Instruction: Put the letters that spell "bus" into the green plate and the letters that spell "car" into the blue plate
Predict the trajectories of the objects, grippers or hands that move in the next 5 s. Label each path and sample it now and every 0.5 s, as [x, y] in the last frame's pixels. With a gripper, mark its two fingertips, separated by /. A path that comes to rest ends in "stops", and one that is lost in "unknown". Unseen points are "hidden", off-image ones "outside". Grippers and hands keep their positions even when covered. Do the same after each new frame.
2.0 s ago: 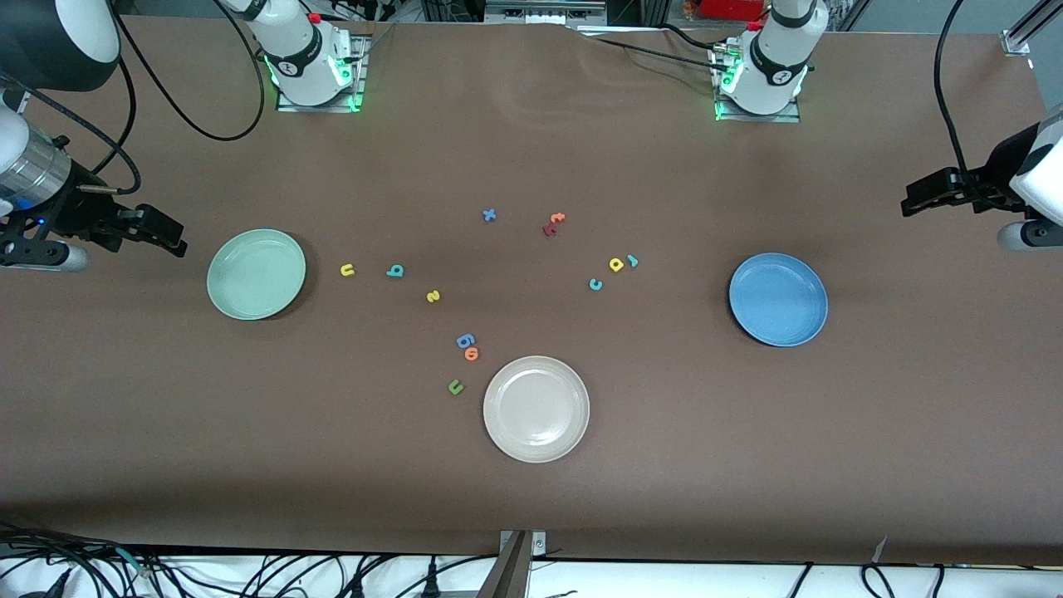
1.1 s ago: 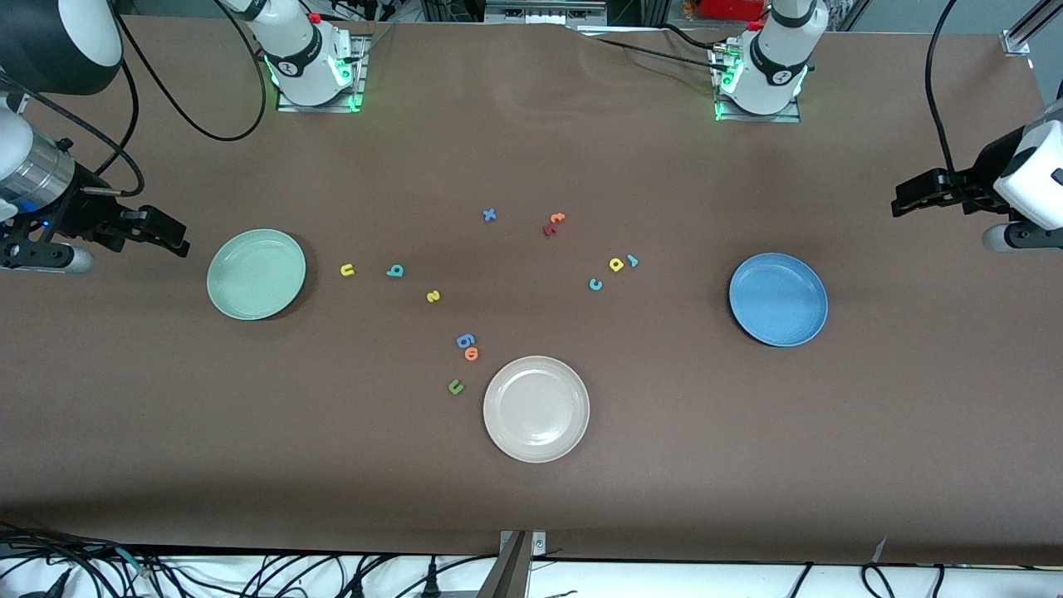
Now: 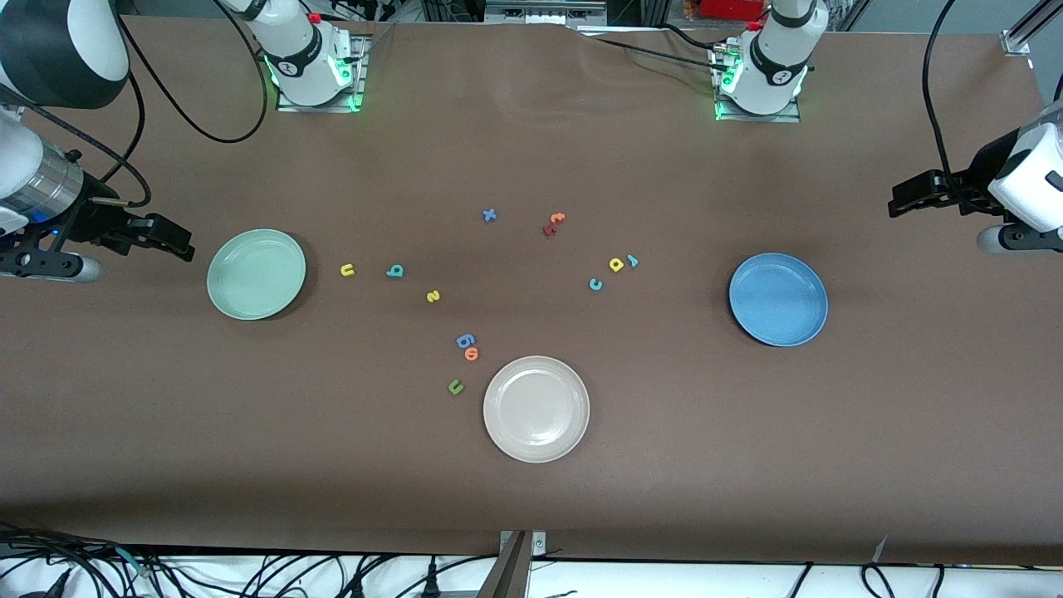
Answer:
robot's left gripper: [892, 210]/[957, 208] [892, 210]/[957, 208] [891, 210]/[957, 208] [891, 210]/[957, 208] [891, 210]/[957, 208] [891, 210]/[957, 208] [891, 210]/[957, 208] [889, 209]/[955, 208] [887, 209]/[953, 208] [887, 210]/[952, 208] [860, 241]/[921, 240]
robot's right gripper: [132, 251]/[190, 256] [134, 252]/[191, 257] [134, 252]/[192, 258] [134, 252]/[192, 258] [129, 253]/[188, 259] [131, 255]/[190, 260] [132, 255]/[191, 261] [134, 256]/[193, 262] [159, 251]/[213, 266] [225, 253]/[280, 265] [267, 261]/[307, 287]

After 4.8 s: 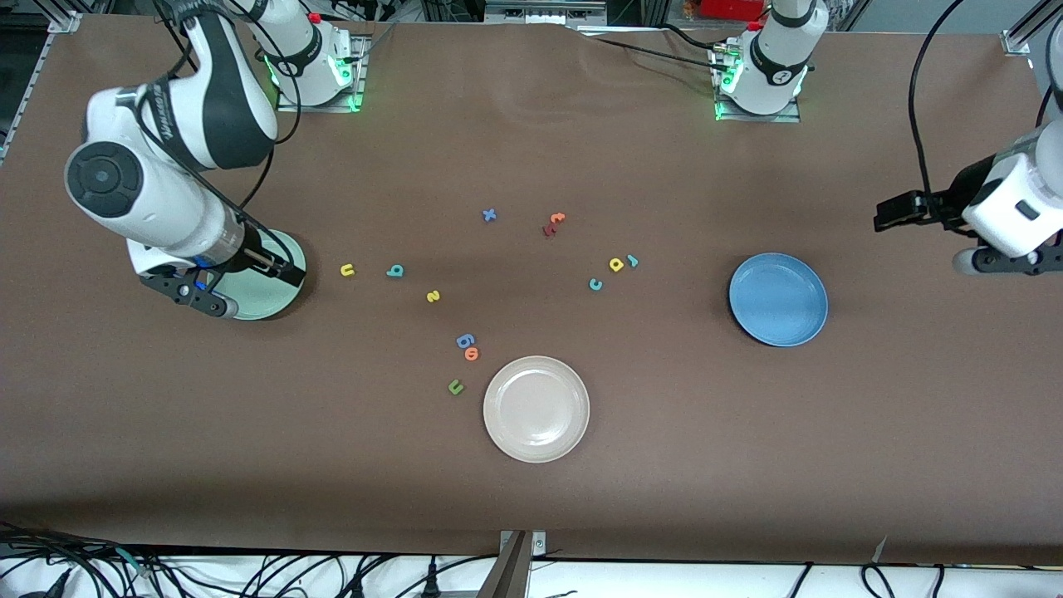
robot's left gripper: [876, 225]/[940, 223] [799, 274]/[855, 273] [746, 291]/[798, 283] [655, 306]/[702, 292] [594, 294]/[639, 293] [587, 287]/[630, 300] [583, 283]/[622, 296] [577, 274]/[616, 288] [575, 273]/[608, 283] [582, 278]/[605, 283] [585, 278]/[603, 282]
robot's right gripper: [251, 257]/[297, 279] [305, 260]/[334, 293] [334, 257]/[353, 290] [339, 253]/[353, 285] [342, 252]/[355, 282] [347, 262]/[353, 276] [353, 261]/[358, 272] [327, 248]/[333, 259] [261, 245]/[270, 253] [226, 257]/[237, 262] [224, 263]/[240, 269]

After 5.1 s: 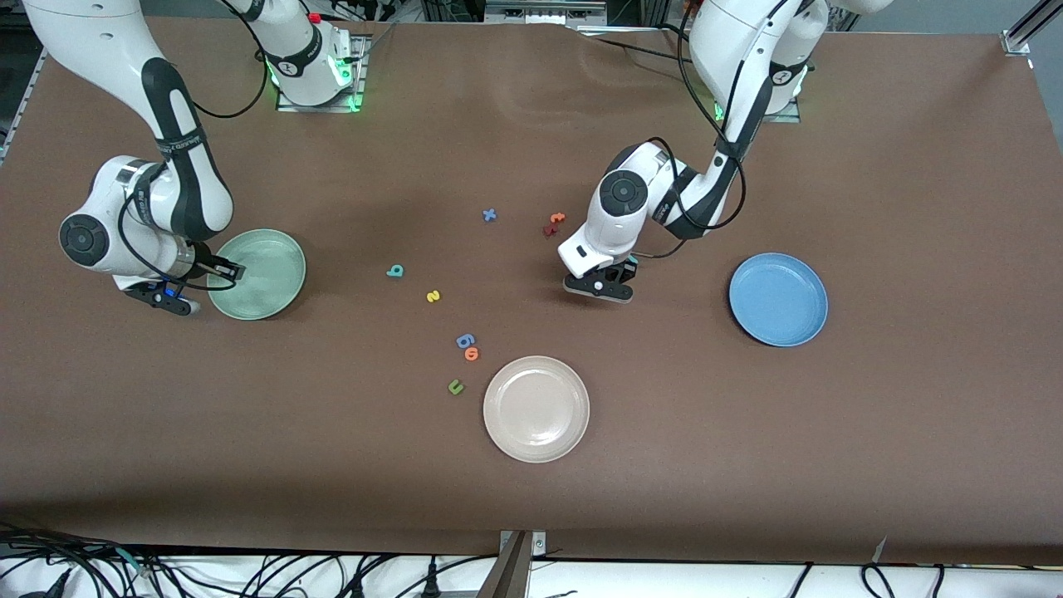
robot's left gripper: [585, 278]/[603, 282] [588, 279]/[602, 282] [590, 280]/[602, 282] [590, 280]/[602, 282] [606, 279]/[619, 281] [676, 286]/[689, 290] [754, 293]/[766, 300] [780, 292]/[800, 306] [702, 286]/[742, 304] [626, 286]/[667, 300] [600, 261]/[642, 272]
robot's right gripper: [221, 262]/[241, 270] [212, 253]/[252, 267] [260, 249]/[302, 263] [330, 247]/[363, 275] [372, 255]/[398, 285] [391, 256]/[413, 287] [394, 259]/[409, 281] [396, 264]/[408, 279] [386, 267]/[398, 283] stops

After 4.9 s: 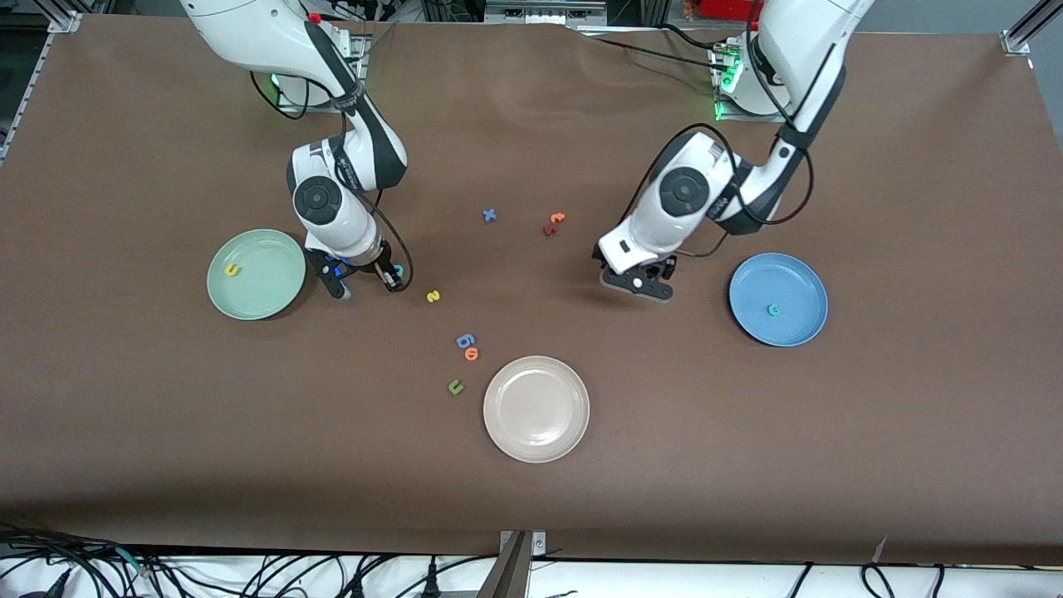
robot's left gripper: [604, 264]/[645, 276] [595, 253]/[634, 263] [595, 253]/[628, 262] [597, 255]/[622, 262] [599, 257]/[624, 264] [602, 259]/[624, 265] [607, 262]/[622, 266] [608, 263]/[621, 266] [611, 267]/[624, 270] [643, 279]/[658, 280] [727, 290]/[742, 293]
robot's right gripper: [387, 267]/[398, 283] [388, 266]/[399, 283] [394, 265]/[404, 282] [397, 270]/[403, 280] [365, 252]/[373, 264] [277, 239]/[288, 249] [255, 252]/[266, 259] [243, 259]/[255, 265] [235, 255]/[263, 269] [250, 253]/[286, 275] [333, 261]/[361, 294]

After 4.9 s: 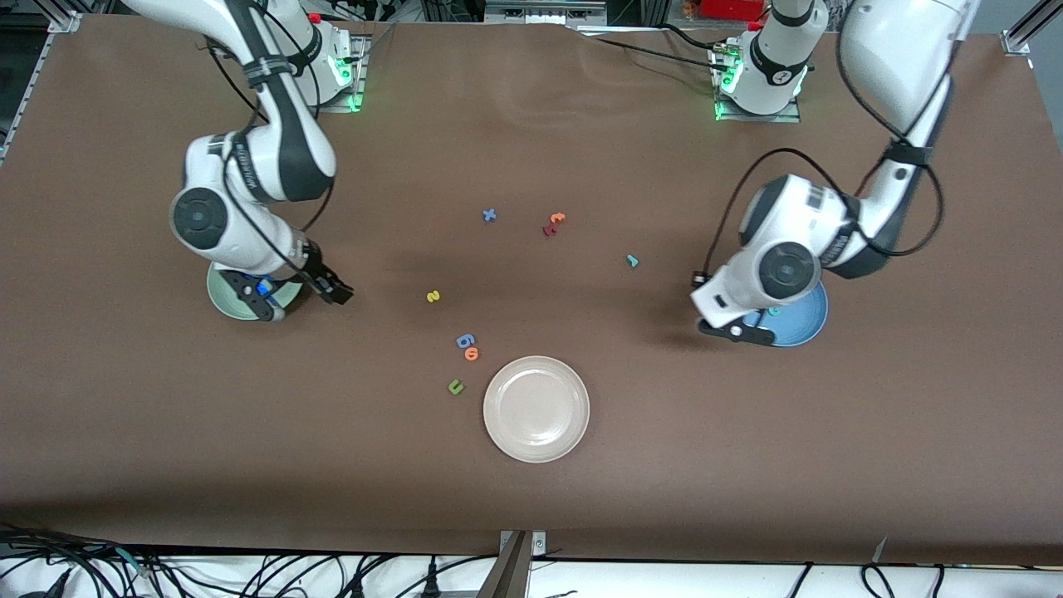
robot's left gripper: [713, 288]/[729, 290] [751, 291]/[766, 295] [750, 291]/[783, 300] [689, 294]/[732, 295] [635, 290]/[674, 277] [608, 268]/[645, 252] [607, 264]/[642, 247] [611, 262]/[645, 247] [618, 262]/[643, 251] stops
robot's right gripper: [319, 259]/[349, 291] [396, 281]/[416, 317] [425, 288]/[444, 324] [432, 282]/[449, 315] [428, 280]/[444, 309] [435, 292]/[439, 300] [395, 269]/[400, 278] [305, 246]/[313, 254] [271, 256]/[280, 261] [265, 266]/[274, 270] [263, 263]/[277, 269]

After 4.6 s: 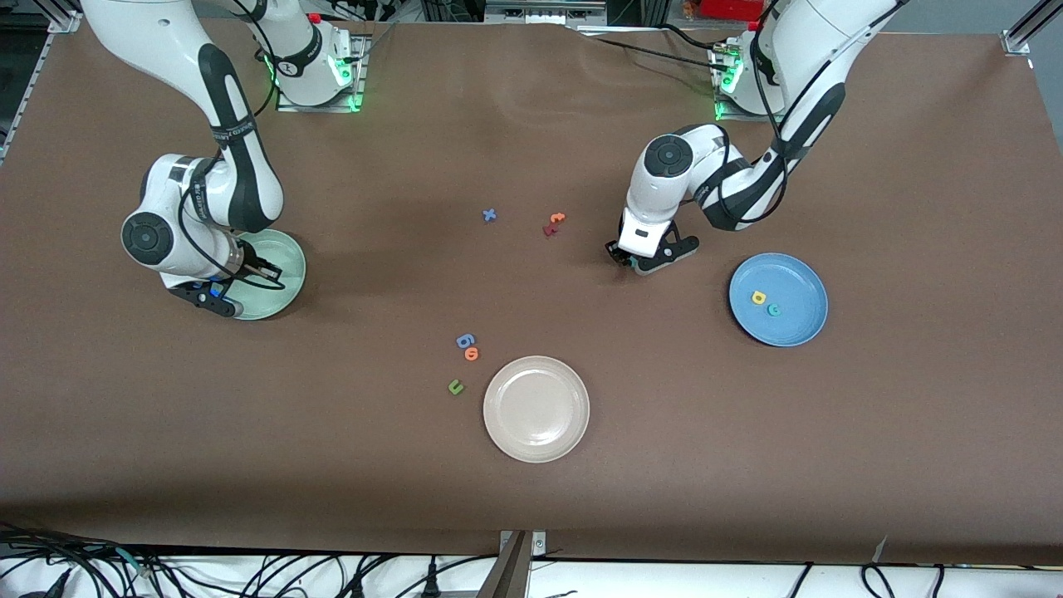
robot's left gripper: [622, 261]/[639, 253] [624, 260]/[637, 254] [627, 259]/[636, 255] [630, 259]/[634, 257] [630, 265]/[634, 263] [644, 286]/[648, 283] [688, 297]/[693, 296] [746, 294]/[752, 294] [772, 295]/[790, 298] [784, 288]/[834, 293] [844, 272]/[903, 269]
robot's right gripper: [264, 266]/[273, 270] [260, 262]/[279, 271] [243, 255]/[283, 272] [205, 235]/[252, 253] [150, 225]/[206, 243] [109, 234]/[169, 249] [47, 233]/[118, 245] [64, 240]/[133, 250] [69, 246]/[138, 257] [78, 257]/[145, 266] [96, 271]/[161, 273]

